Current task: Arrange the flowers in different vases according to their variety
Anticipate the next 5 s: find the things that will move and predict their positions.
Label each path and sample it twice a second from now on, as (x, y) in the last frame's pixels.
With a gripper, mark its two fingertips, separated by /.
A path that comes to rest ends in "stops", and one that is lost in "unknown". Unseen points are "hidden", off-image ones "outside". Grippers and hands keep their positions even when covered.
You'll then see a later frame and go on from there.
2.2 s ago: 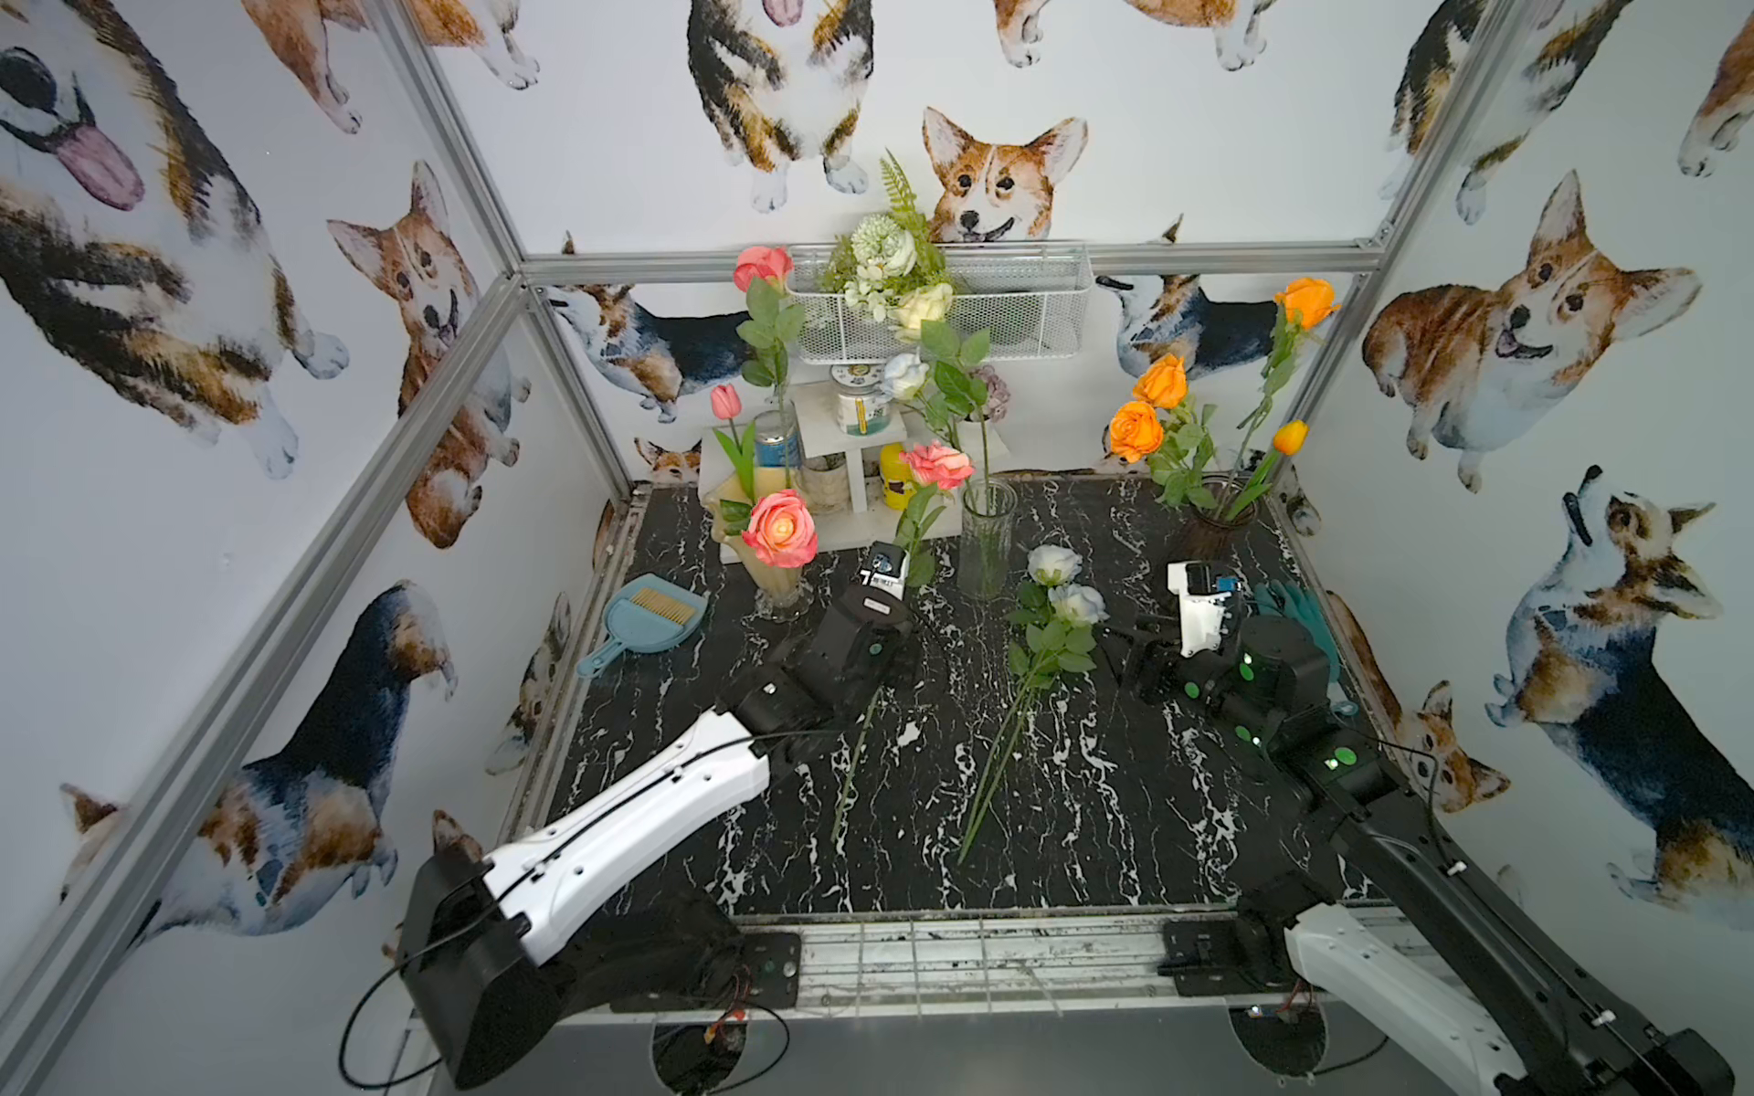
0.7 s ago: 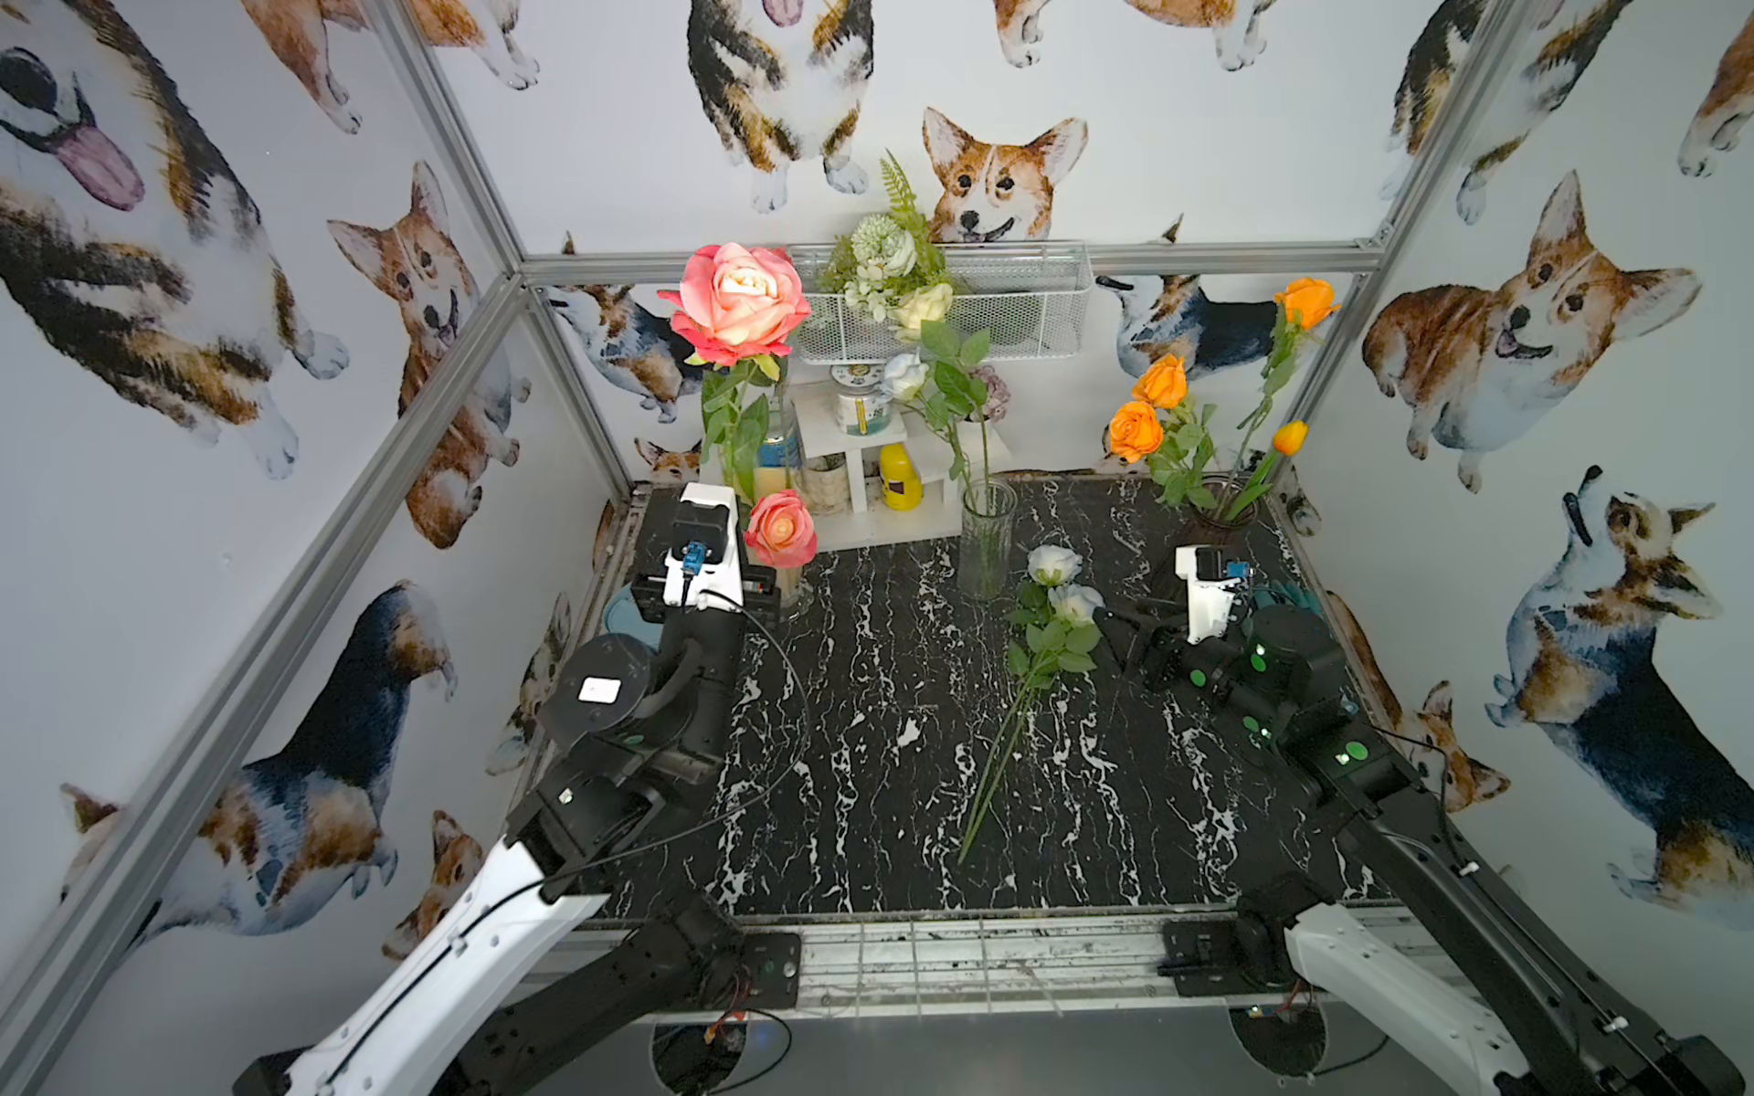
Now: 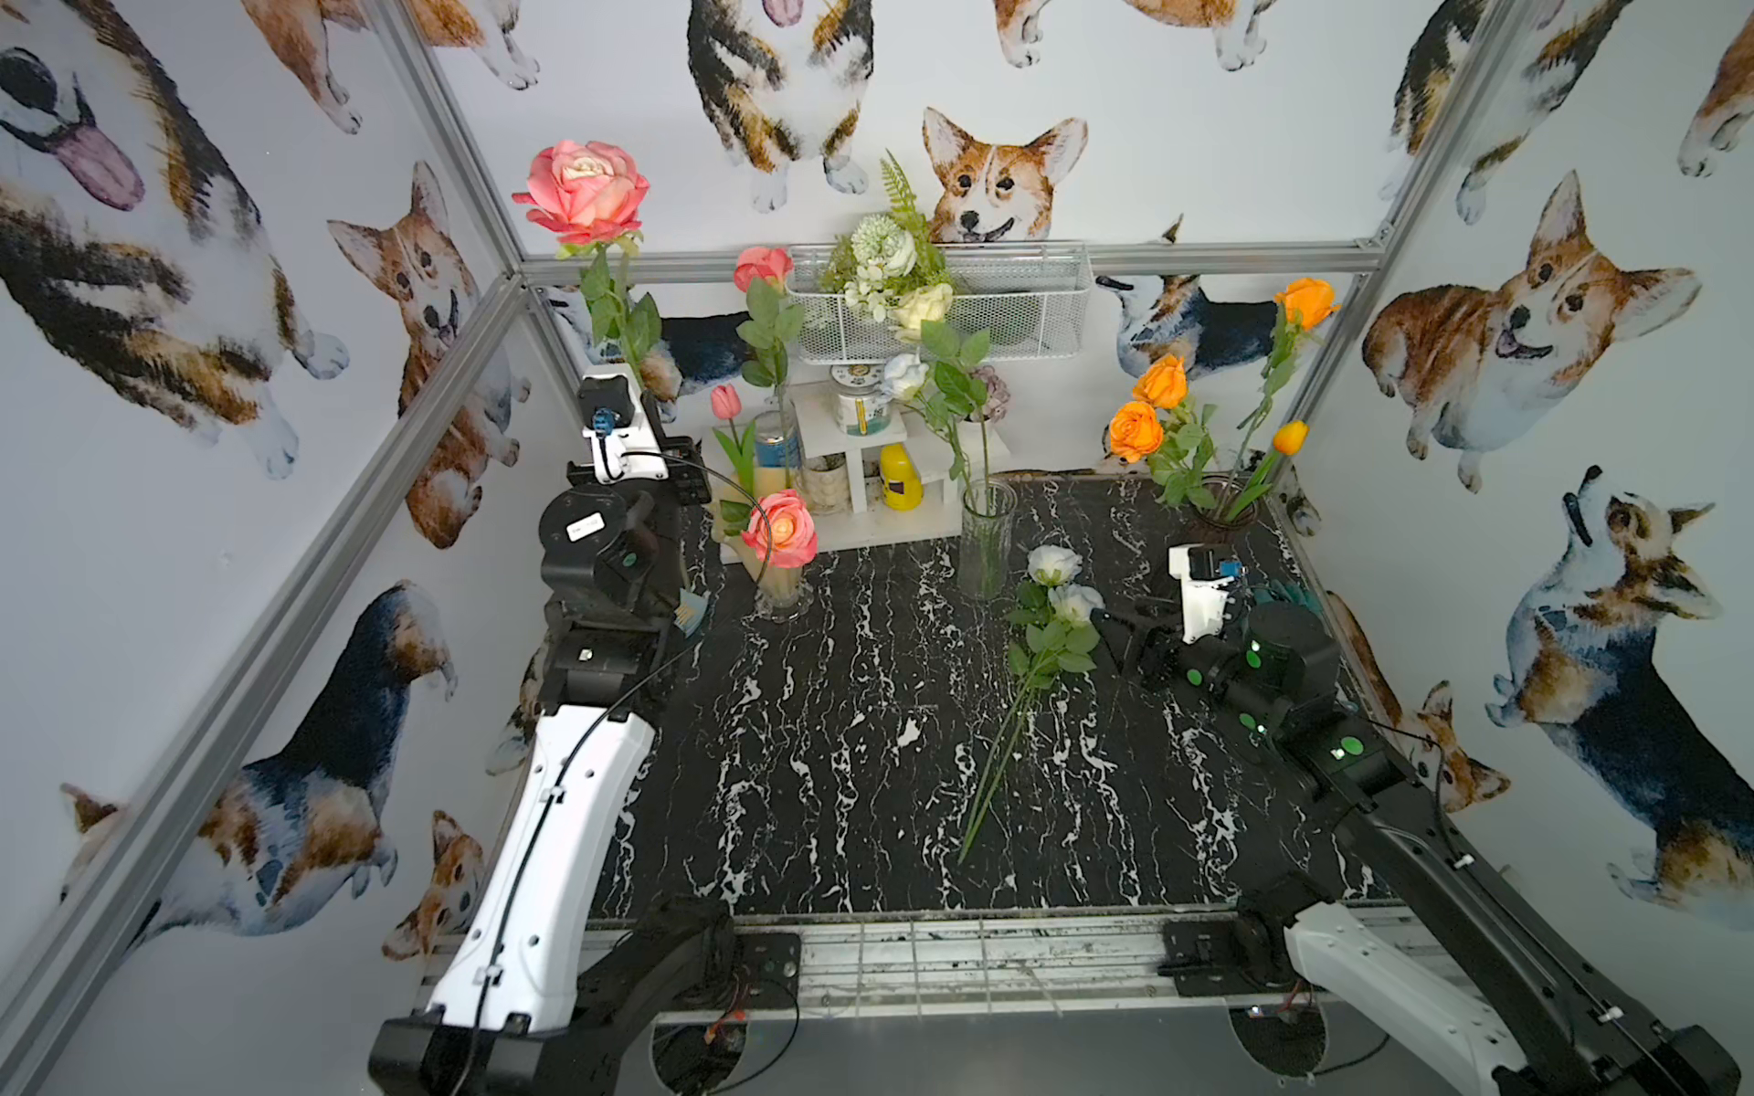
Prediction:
pink rose: (619, 323) (630, 297) (671, 312) (663, 284) (672, 301) (686, 331) (698, 352) (714, 404) (735, 474) (751, 501) (754, 506)
left gripper: (650, 444)/(661, 444) (655, 404)/(666, 404) (691, 400)/(702, 400) (685, 384)/(696, 384) (691, 397)/(702, 397) (702, 415)/(713, 415) (712, 426)/(723, 426) (719, 446)/(731, 446) (704, 488)/(735, 490) (661, 543)/(737, 550) (690, 596)/(769, 607)

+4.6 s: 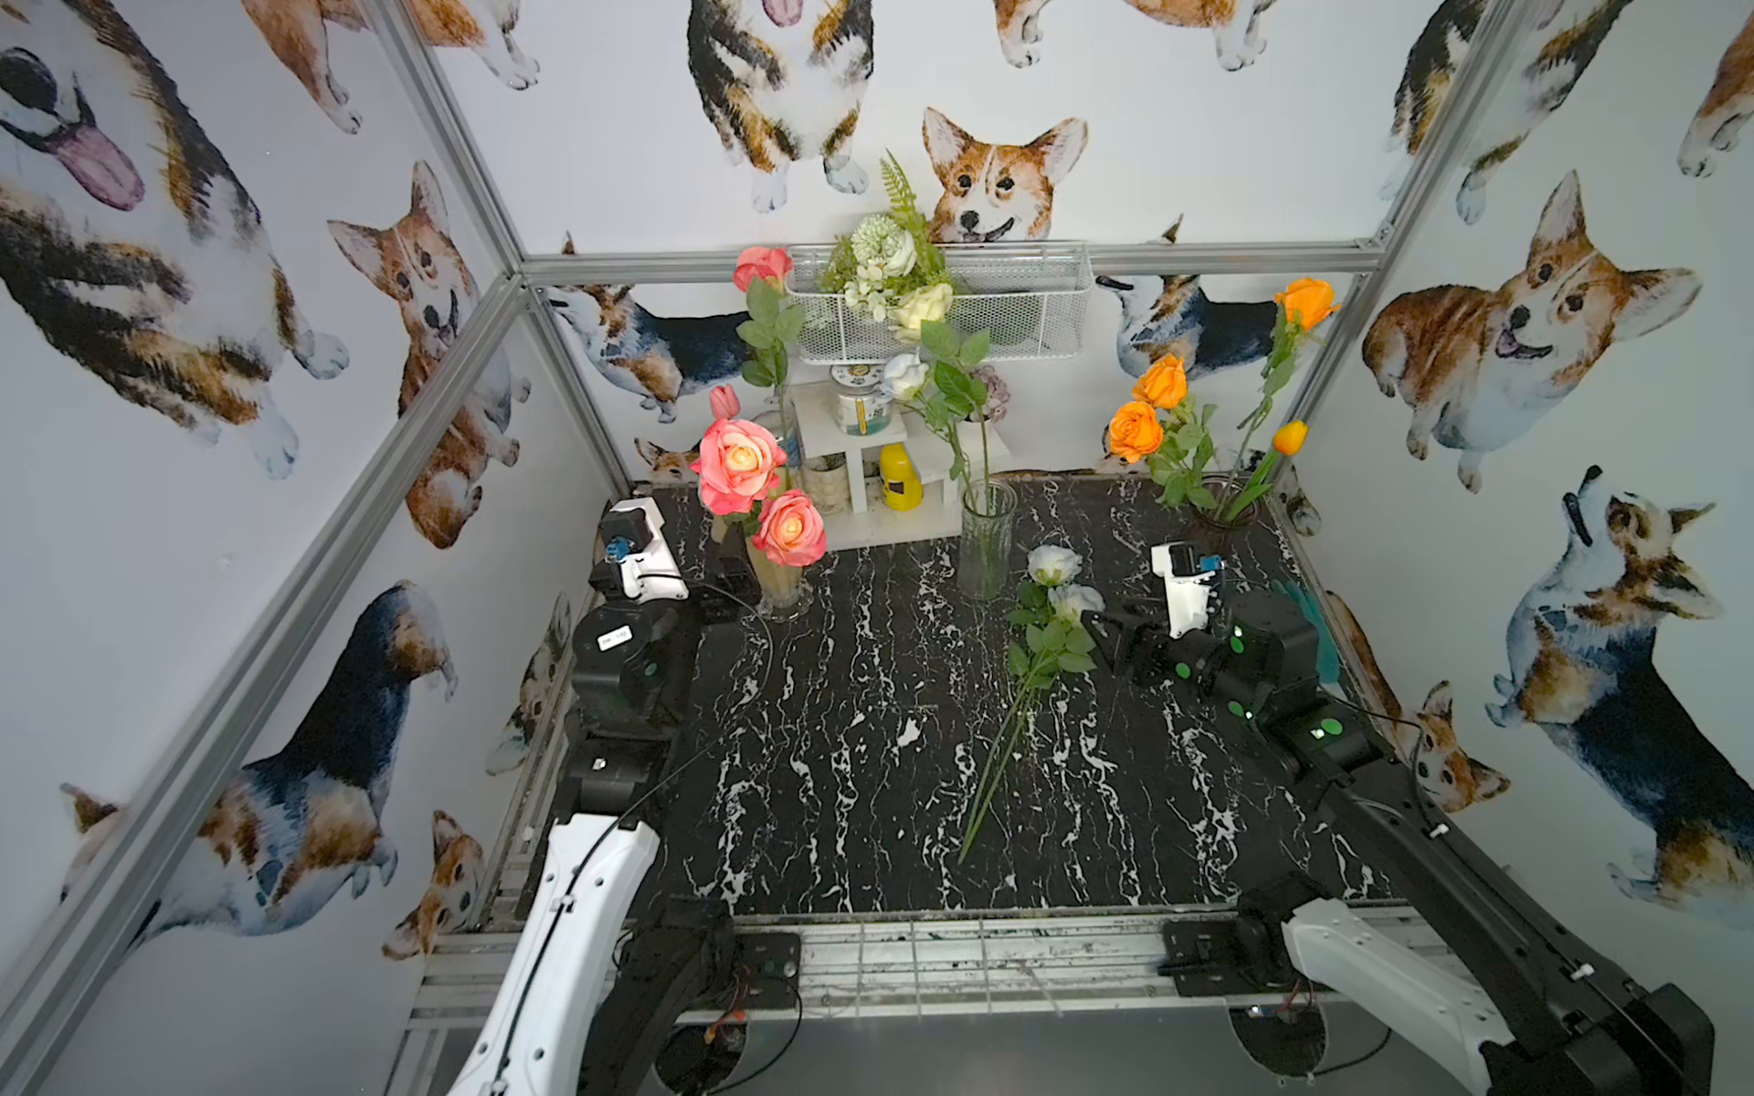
left gripper: (652, 553)/(737, 562) (699, 607)/(777, 618) (756, 653)/(828, 669) (834, 674)/(894, 700) (921, 687)/(964, 722) (984, 687)/(1016, 724) (1004, 686)/(1034, 717) (1010, 687)/(1040, 711) (1009, 690)/(1026, 700) (1002, 688)/(1013, 694) (984, 677)/(995, 682)
right gripper: (1083, 633)/(1104, 603) (1078, 654)/(1098, 623) (1073, 673)/(1092, 640) (1072, 685)/(1091, 650) (1080, 694)/(1097, 658) (1098, 699)/(1113, 665) (1109, 701)/(1123, 669) (1112, 701)/(1126, 669) (1113, 701)/(1126, 669) (1111, 703)/(1124, 670) (1087, 711)/(1102, 678)

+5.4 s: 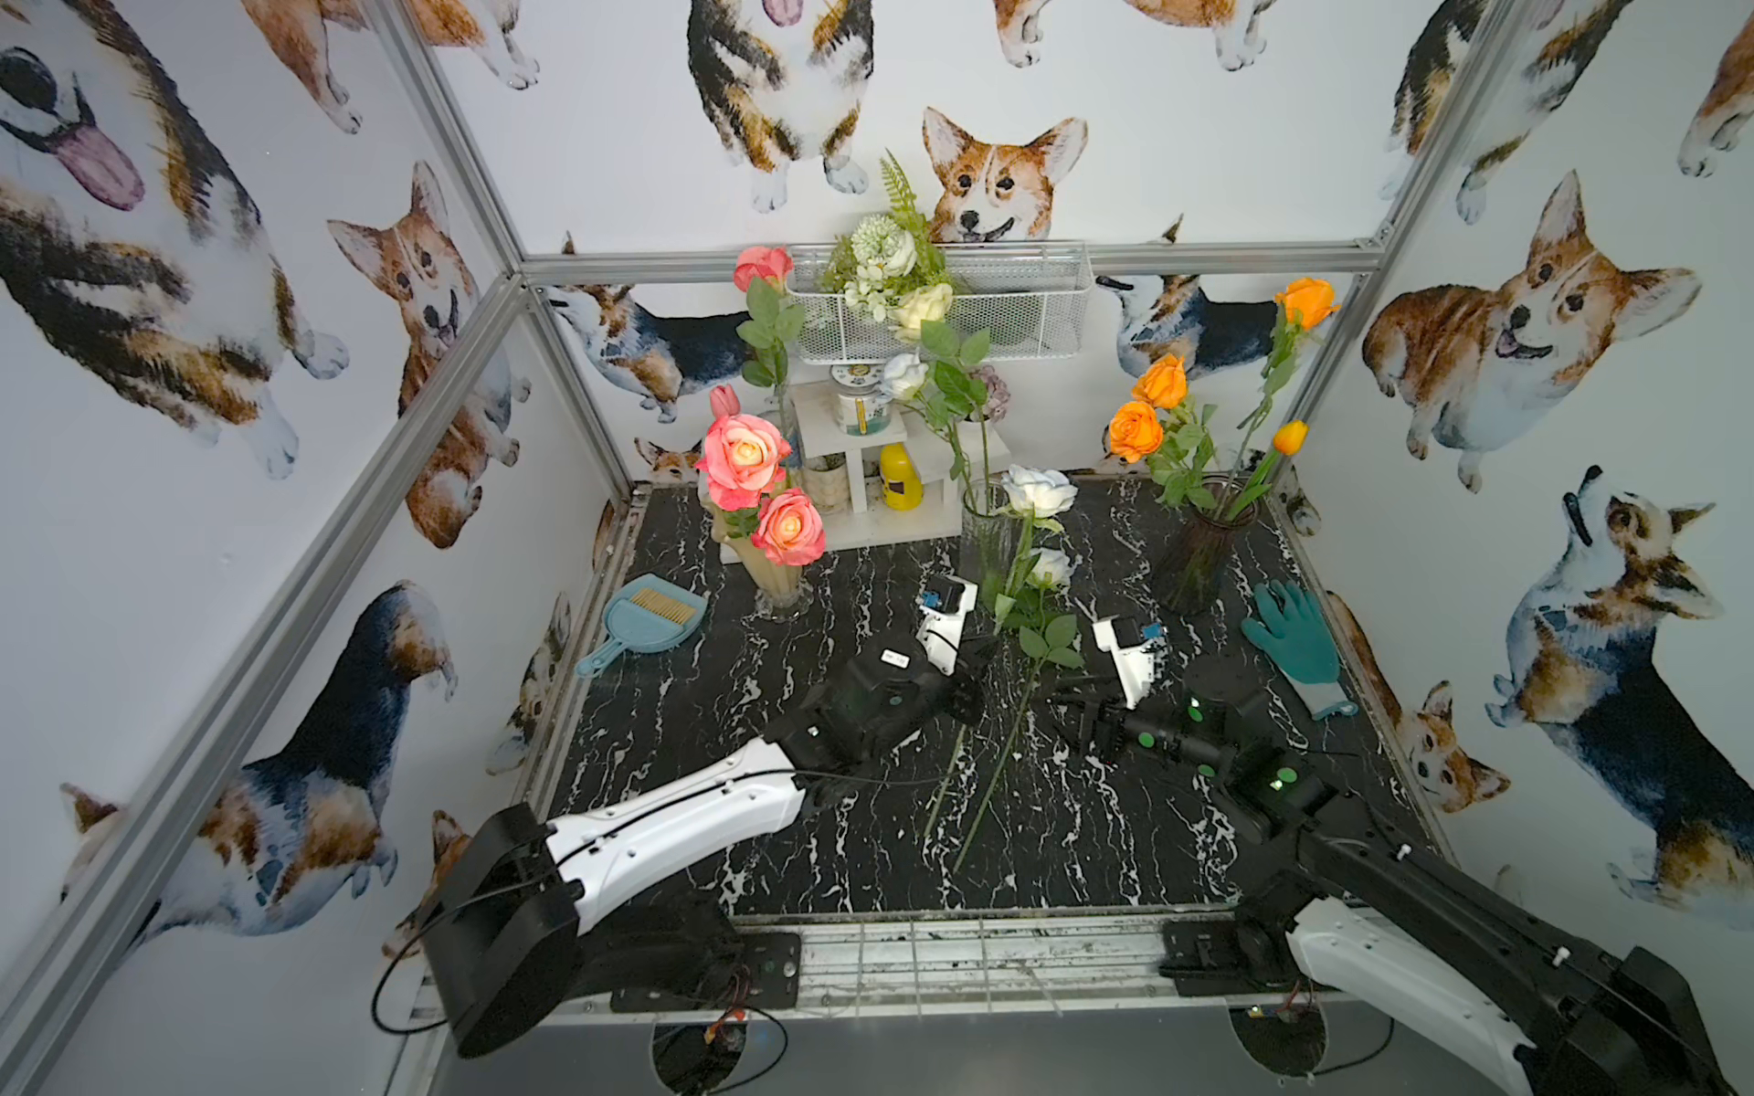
white rose: (992, 633) (992, 619) (992, 613) (1023, 505) (1019, 362) (986, 351) (956, 416) (936, 469) stops
left gripper: (976, 666)/(987, 671) (976, 660)/(987, 666) (965, 663)/(986, 680) (891, 662)/(947, 689) (849, 677)/(915, 694) (847, 682)/(913, 699) (850, 681)/(916, 699) (865, 681)/(928, 703) (919, 687)/(966, 721) (972, 706)/(1010, 740) (993, 732)/(1033, 760)
right gripper: (1030, 718)/(1050, 685) (968, 699)/(989, 674) (975, 684)/(985, 676) (999, 587)/(1007, 579) (1004, 448)/(1014, 441) (986, 426)/(997, 419) (971, 458)/(988, 441) (970, 478)/(995, 450) (998, 530)/(1025, 500) (1031, 586)/(1054, 555) (1072, 611)/(1093, 578)

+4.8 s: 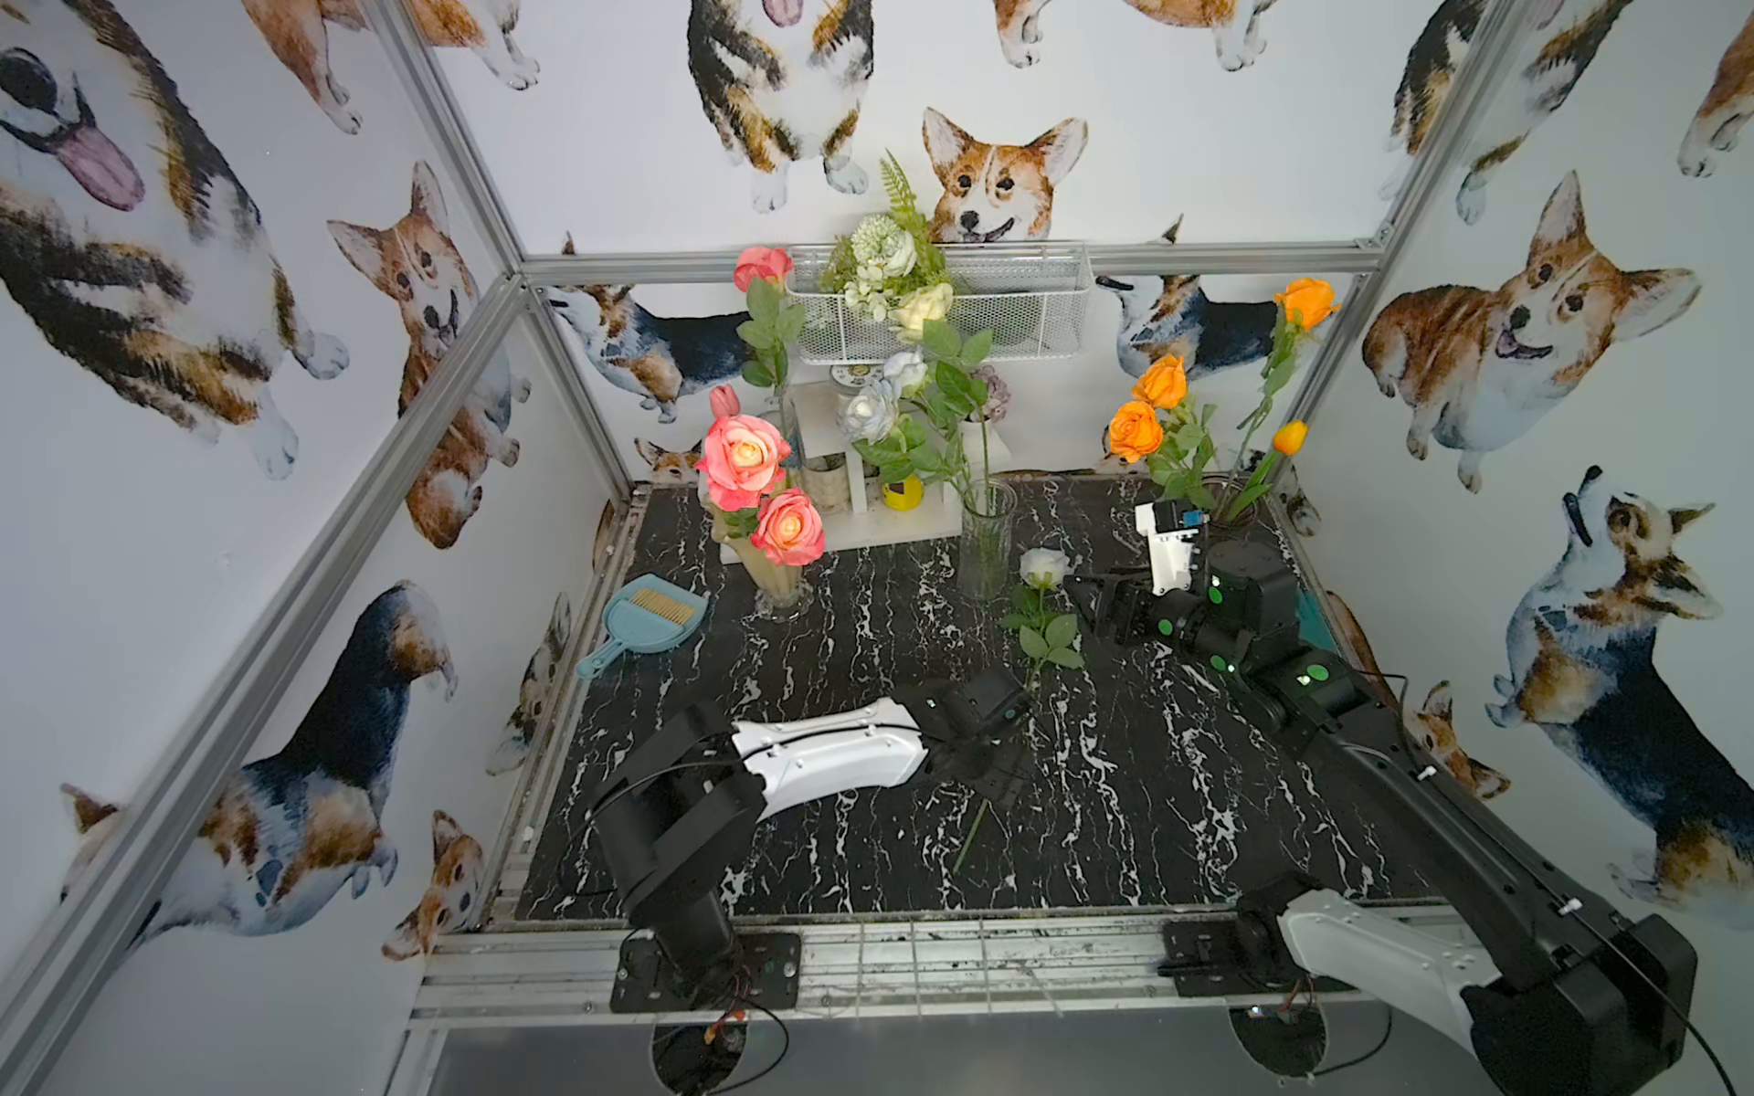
bluish-white rose: (1025, 690) (1025, 690) (1025, 690) (1050, 690) (1050, 645) (1054, 583) (1057, 568) (1060, 572) (1063, 543) (1077, 408) (1055, 249)
left gripper: (992, 734)/(1030, 764) (995, 729)/(1036, 753) (1003, 729)/(1022, 740) (1017, 723)/(1028, 732) (1013, 708)/(1023, 716) (1015, 686)/(1026, 692) (1017, 680)/(1028, 685) (1015, 680)/(1026, 685) (987, 676)/(1021, 698) (896, 688)/(946, 721) (863, 696)/(921, 723)
right gripper: (1063, 600)/(1085, 567) (1085, 627)/(1104, 595) (1110, 627)/(1129, 595) (1121, 633)/(1140, 600) (1110, 668)/(1129, 635) (1093, 697)/(1110, 662) (1054, 664)/(1078, 628) (1035, 641)/(1054, 616) (1041, 608)/(1049, 600) (1050, 510)/(1058, 501) (1028, 367)/(1039, 359)

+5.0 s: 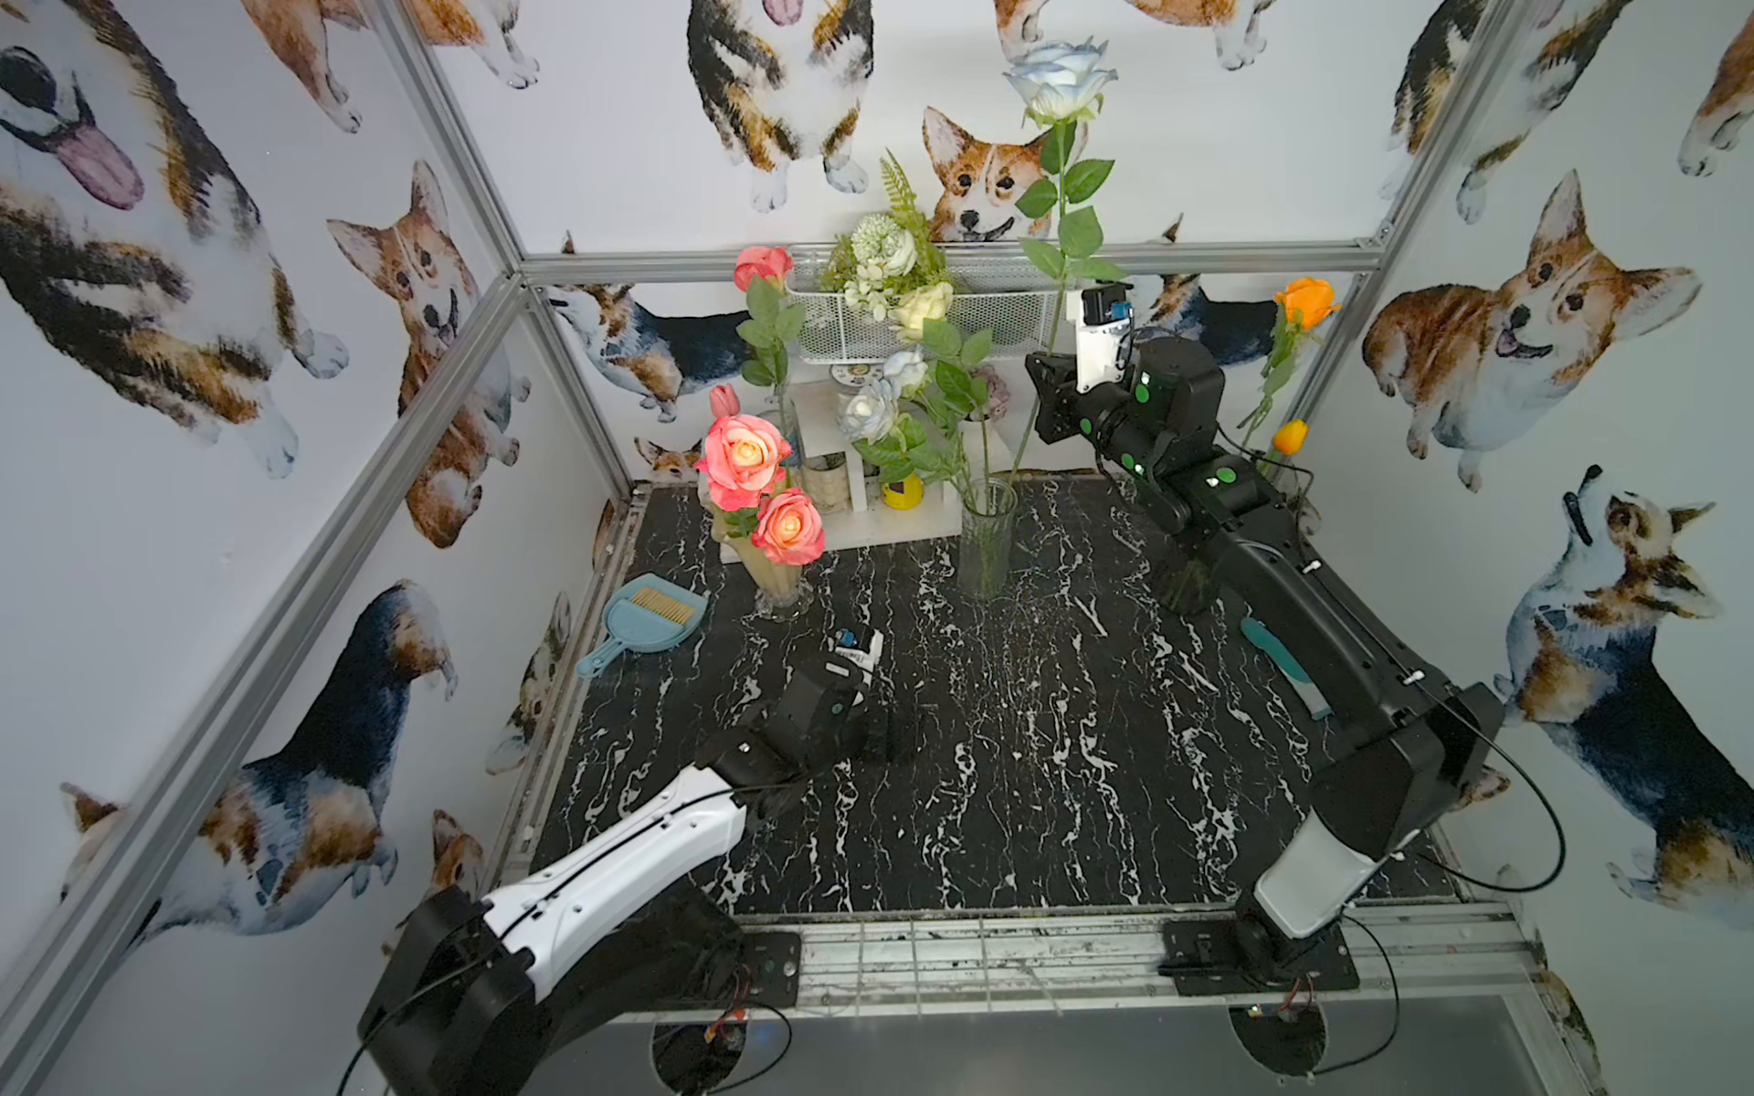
bluish-white rose: (1055, 249) (1000, 321) (985, 356) (968, 399) (962, 419) stops
left gripper: (863, 696)/(921, 723) (861, 690)/(918, 718) (861, 690)/(918, 718) (859, 690)/(916, 718) (843, 684)/(905, 707) (792, 676)/(864, 687) (753, 665)/(824, 672) (731, 664)/(800, 669) (718, 659)/(787, 665) stops
right gripper: (1028, 367)/(1039, 359) (1000, 400)/(1011, 392) (985, 422)/(996, 413) (970, 456)/(988, 440) (979, 510)/(1013, 485) (1025, 608)/(1066, 584) (1101, 643)/(1152, 625) (1142, 671)/(1200, 656) (1153, 680)/(1215, 667) stops

